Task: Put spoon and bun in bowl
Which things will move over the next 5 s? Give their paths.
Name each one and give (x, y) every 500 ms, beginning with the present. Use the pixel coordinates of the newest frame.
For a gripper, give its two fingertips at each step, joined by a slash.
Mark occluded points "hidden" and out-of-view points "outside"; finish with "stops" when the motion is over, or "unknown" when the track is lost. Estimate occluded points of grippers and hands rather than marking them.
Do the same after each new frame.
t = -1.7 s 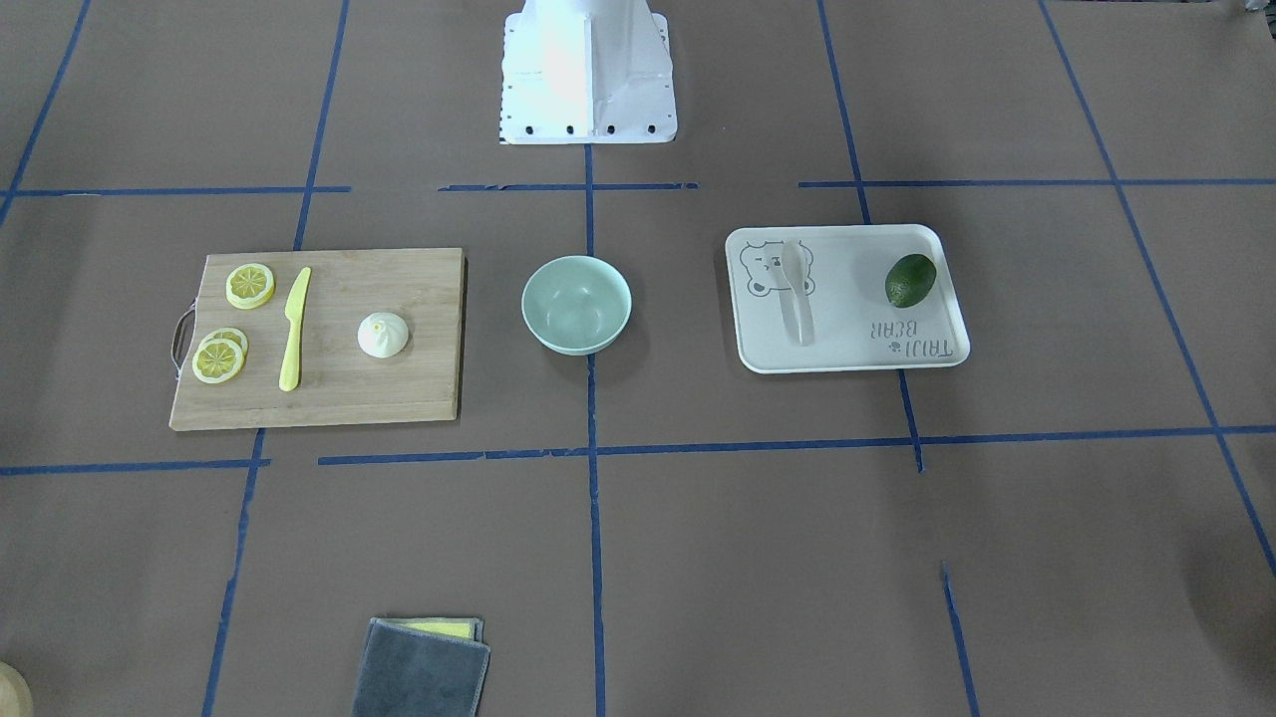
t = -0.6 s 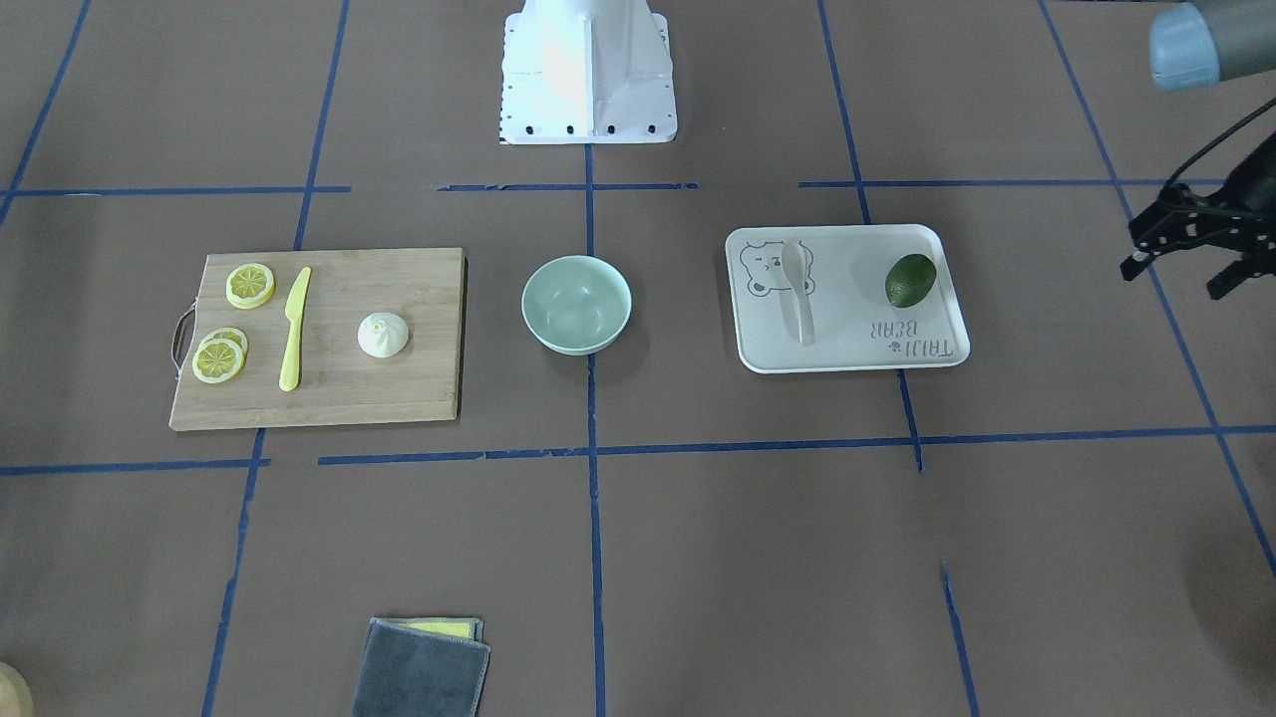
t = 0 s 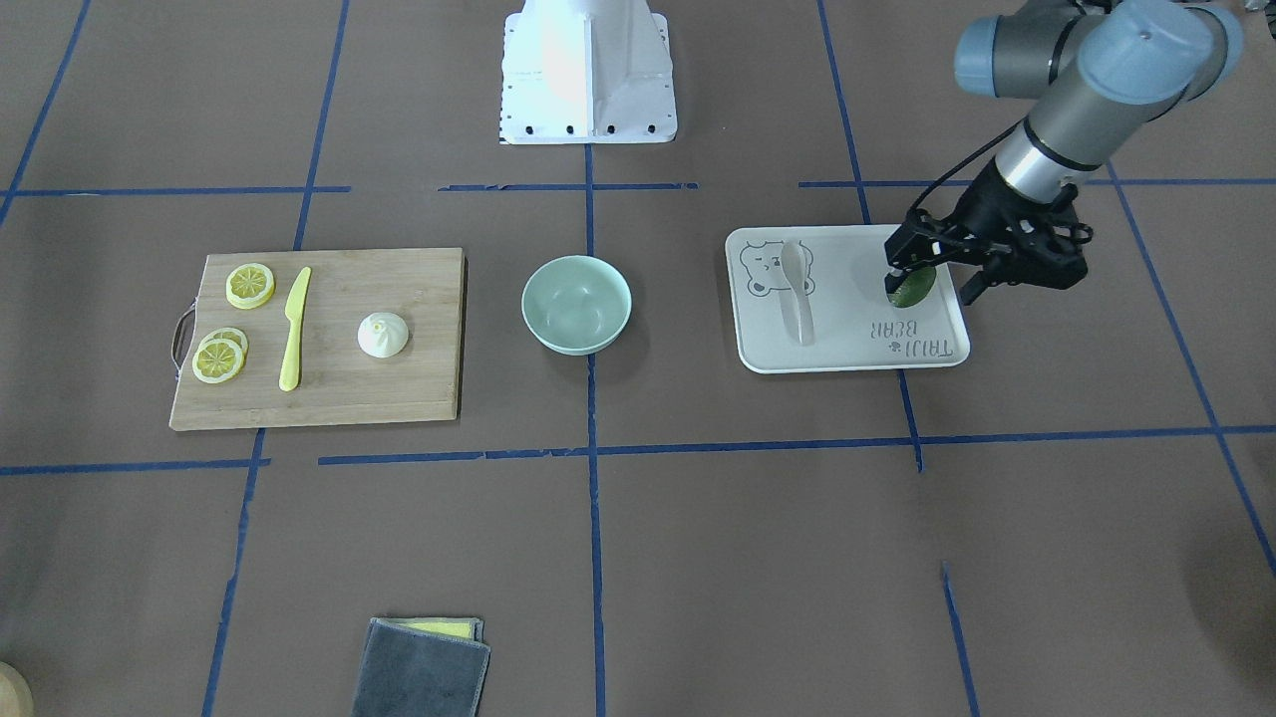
white spoon: (797, 287) (797, 287) (797, 287) (797, 287) (797, 287) (797, 278) (766, 279) (696, 294) (625, 302) (597, 310) (590, 317)
robot's left gripper: (966, 300)/(896, 288) (859, 311)/(796, 308) (842, 314)/(785, 314) (831, 310)/(781, 311) (821, 311)/(787, 312) (809, 308)/(798, 309) (792, 290)/(780, 290) (705, 319)/(693, 321) (641, 333)/(630, 334) (602, 331)/(591, 332) (618, 322)/(576, 328)
robot's right gripper: outside outside (9, 313)/outside (39, 305)/outside (49, 303)/outside (65, 304)/outside (137, 311)/(57, 318) (276, 326)/(197, 326) (381, 322)/(308, 319) (410, 329)/(339, 326) (417, 330)/(347, 326)

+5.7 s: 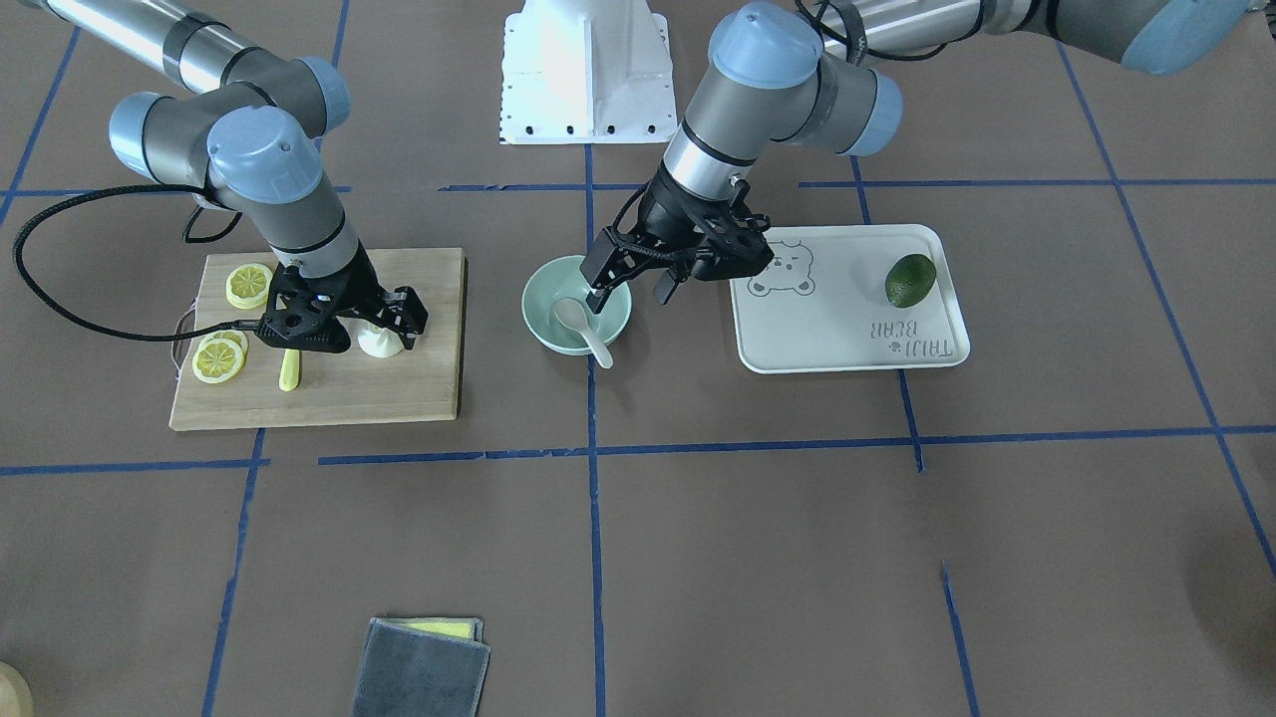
white bun: (383, 335) (408, 327) (434, 319) (459, 311) (523, 302) (576, 294) (587, 294) stops
robot's left gripper: (658, 301)/(596, 308) (670, 309)/(609, 317) (724, 307)/(661, 313) (871, 309)/(796, 311) (1038, 312)/(953, 310) (1169, 320)/(1070, 311) (1257, 323)/(1152, 312) outside/(1231, 310) outside/(1247, 266) outside/(1246, 254) outside/(1247, 252)
robot's right gripper: (410, 345)/(343, 338) (401, 344)/(364, 340) (398, 332)/(386, 331) (465, 316)/(456, 316) (547, 309)/(538, 309) (585, 301)/(549, 304) (602, 292)/(531, 298) (575, 307)/(502, 312) (395, 355)/(311, 365) (117, 371)/(24, 390) outside

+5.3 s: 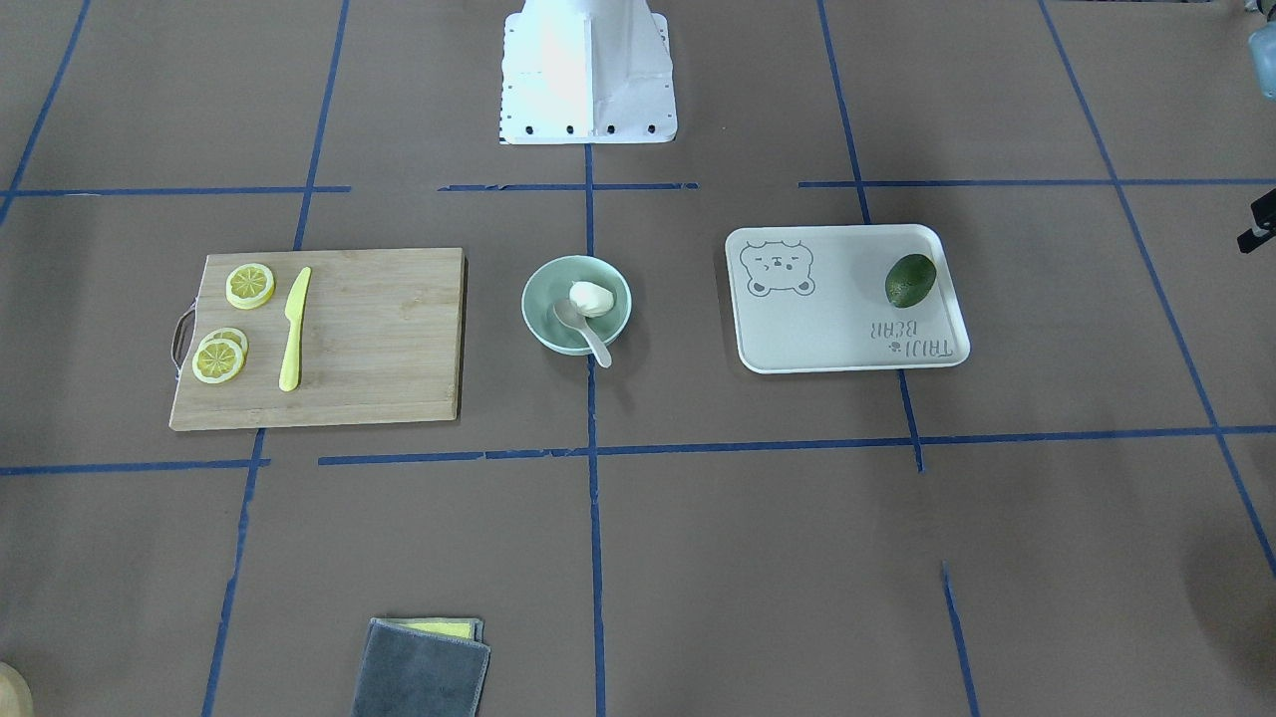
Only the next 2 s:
robot's left gripper: outside/(1246, 247) outside/(1244, 239) outside/(1266, 227) outside outside

